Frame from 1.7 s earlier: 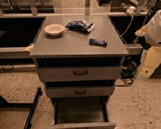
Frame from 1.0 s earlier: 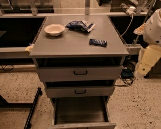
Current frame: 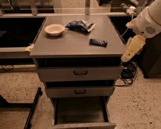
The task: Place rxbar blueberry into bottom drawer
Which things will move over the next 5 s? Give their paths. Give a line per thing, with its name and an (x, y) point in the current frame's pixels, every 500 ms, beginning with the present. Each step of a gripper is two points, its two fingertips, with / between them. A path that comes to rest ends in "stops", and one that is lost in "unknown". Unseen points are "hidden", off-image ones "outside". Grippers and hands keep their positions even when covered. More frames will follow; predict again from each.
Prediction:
robot gripper: (123, 60)/(126, 25) (118, 56)/(121, 25) (112, 51)/(116, 25) (107, 50)/(112, 27) (102, 48)/(108, 28) (99, 48)/(105, 30) (98, 50)/(103, 32) (97, 52)/(102, 34) (97, 53)/(102, 36) (97, 52)/(101, 37) (97, 50)/(100, 39)

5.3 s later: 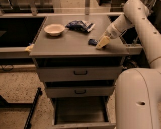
dark blue rxbar blueberry bar: (97, 44) (97, 44) (98, 44) (101, 42) (107, 42) (113, 50) (113, 55) (112, 71) (111, 87) (108, 100) (108, 101)
robot gripper: (97, 48)/(99, 40) (98, 47)/(99, 40) (98, 47)/(100, 41) (103, 46)/(104, 38) (110, 47)/(109, 38) (115, 55)/(114, 44) (115, 60)/(114, 49) (114, 76)/(112, 66) (113, 92)/(111, 82) (110, 104)/(108, 94) (111, 106)/(108, 96)

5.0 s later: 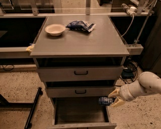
dark blue rxbar blueberry bar: (108, 101) (107, 104) (107, 106) (106, 108) (103, 109) (100, 110) (97, 111) (95, 109) (92, 107) (92, 108) (92, 109)
robot gripper: (111, 106)/(108, 96) (110, 109)/(107, 100) (109, 111)/(106, 102) (107, 112)/(105, 104) (104, 113)/(102, 105) (101, 114)/(99, 106) (98, 115)/(96, 107) (95, 113)/(94, 105) (93, 111)/(92, 104) (93, 112)/(92, 105) (93, 113)/(92, 106)

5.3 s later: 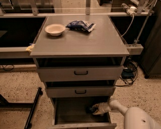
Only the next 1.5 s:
robot gripper: (93, 114)/(92, 107) (93, 113)/(92, 106) (93, 112)/(92, 105) (95, 118)/(94, 101)

